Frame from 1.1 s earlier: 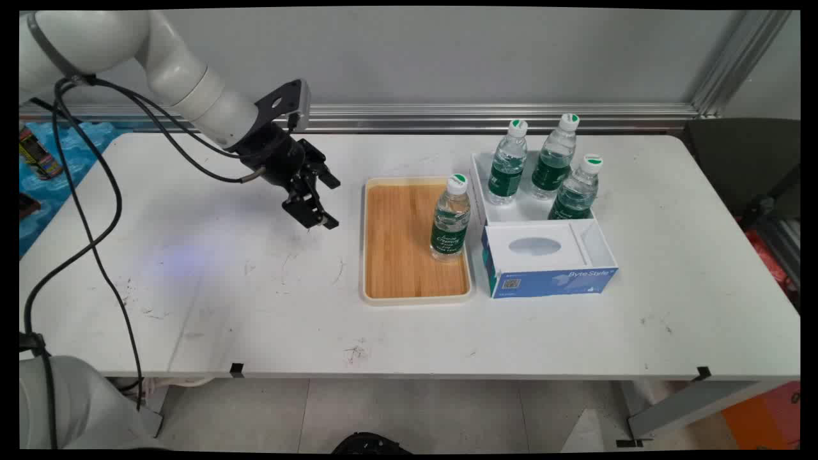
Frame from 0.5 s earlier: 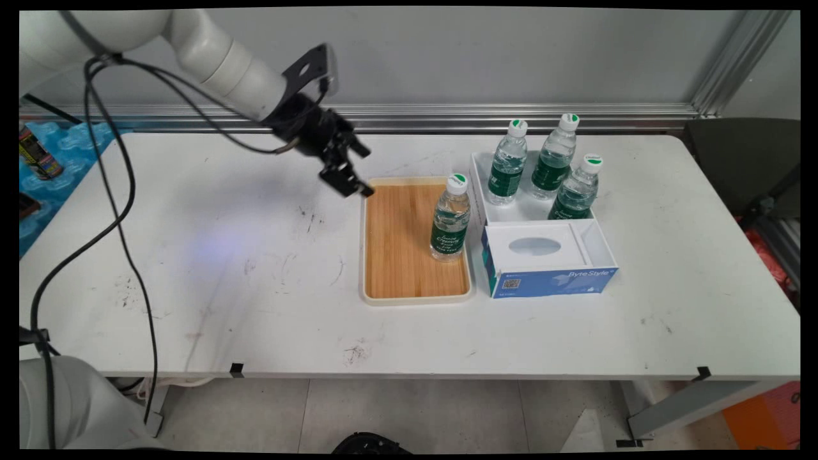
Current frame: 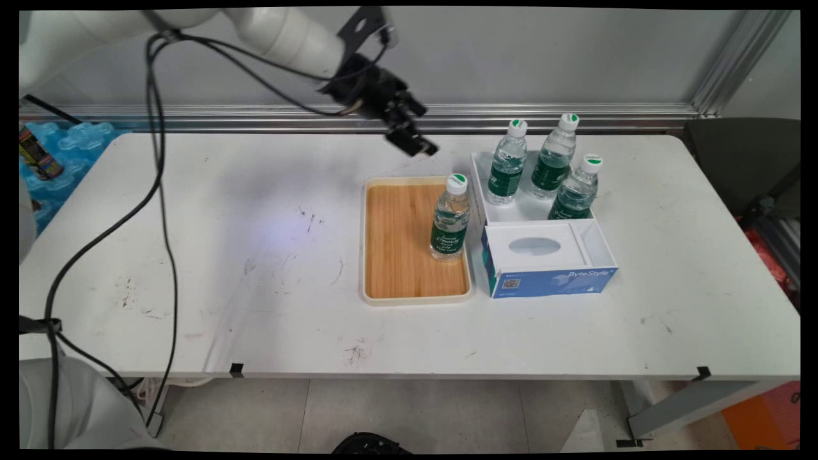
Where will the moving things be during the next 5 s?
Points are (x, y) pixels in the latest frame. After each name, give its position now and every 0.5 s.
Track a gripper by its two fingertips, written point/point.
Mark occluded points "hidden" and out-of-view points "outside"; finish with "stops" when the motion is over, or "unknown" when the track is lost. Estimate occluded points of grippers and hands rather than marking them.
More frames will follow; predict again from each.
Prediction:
water bottle with green label: (507, 165) (507, 165) (507, 165) (507, 165) (507, 165) (507, 165) (506, 166) (508, 145) (486, 137) (431, 157) (397, 186)
black two-finger gripper: (435, 151)/(423, 111) (492, 138)/(478, 99) (527, 140)/(511, 105) (537, 149)/(520, 115) (534, 157)/(518, 123) (529, 157)/(519, 135) (525, 157)/(516, 139) (528, 135)/(517, 117) (504, 125)/(495, 107) (447, 148)/(441, 129) (412, 178)/(408, 159)

